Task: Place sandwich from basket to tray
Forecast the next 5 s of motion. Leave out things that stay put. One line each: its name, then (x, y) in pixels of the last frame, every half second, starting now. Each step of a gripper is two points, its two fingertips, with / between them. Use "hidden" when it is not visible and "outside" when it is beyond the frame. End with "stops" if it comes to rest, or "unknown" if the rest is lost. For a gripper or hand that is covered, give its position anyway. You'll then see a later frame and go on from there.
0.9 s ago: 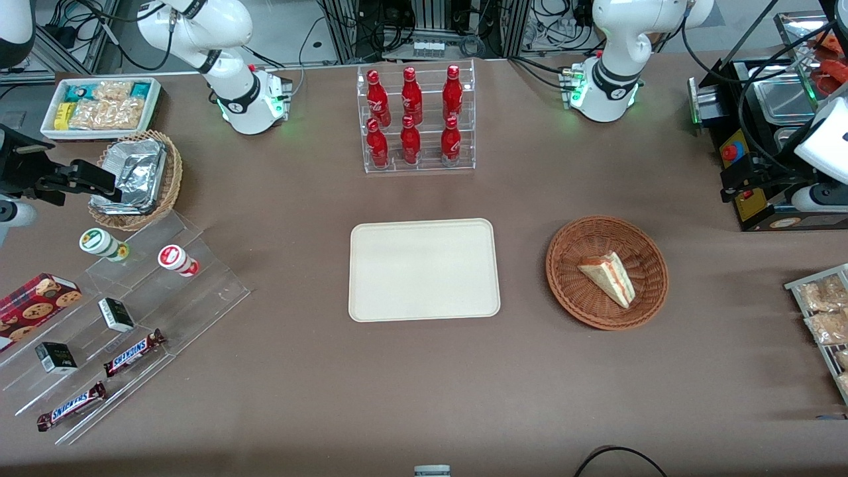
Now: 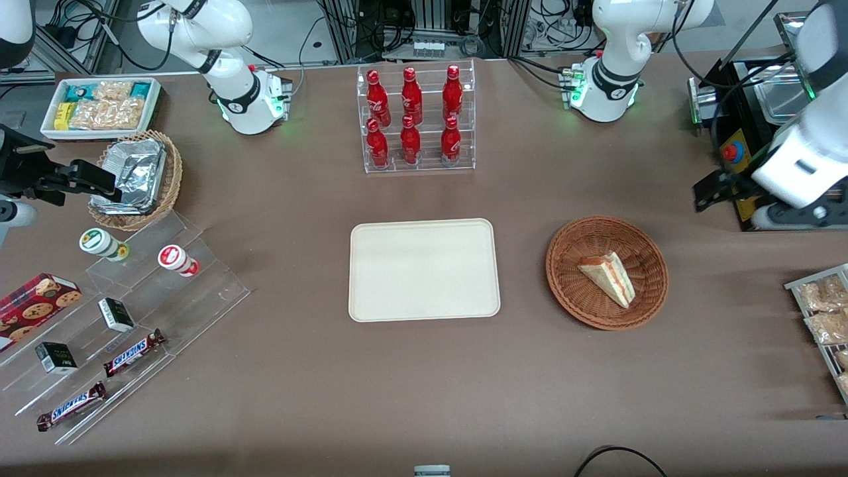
triangular sandwich: (610, 277) (610, 277) (610, 277) (611, 281) (612, 280) (616, 275) (586, 256) (504, 254) (471, 257) (441, 260) (424, 262)
gripper: (702, 205)/(756, 205) (628, 258)/(666, 243) (604, 261)/(635, 243) (594, 275)/(622, 257) (597, 274)/(615, 263) (614, 268)/(622, 262) (580, 237)/(587, 234) (493, 226)/(500, 225) (442, 232)/(449, 231) (425, 234)/(431, 234) (418, 245)/(424, 245)

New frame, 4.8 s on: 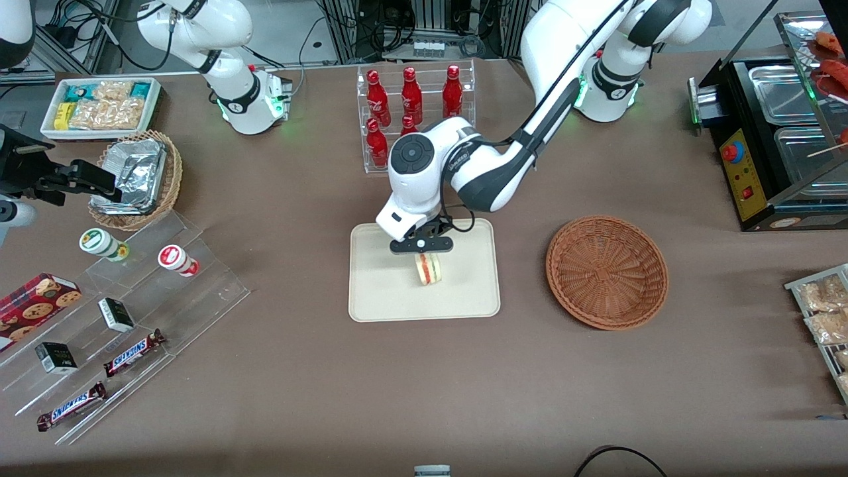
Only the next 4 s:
gripper: (421, 240)/(427, 239) (415, 248)/(421, 248) (409, 249)/(424, 251) (407, 242)/(446, 241) (488, 240)/(534, 226) (581, 228)/(632, 214) (646, 196)/(702, 194) (704, 181)/(760, 181) (715, 183)/(773, 185)

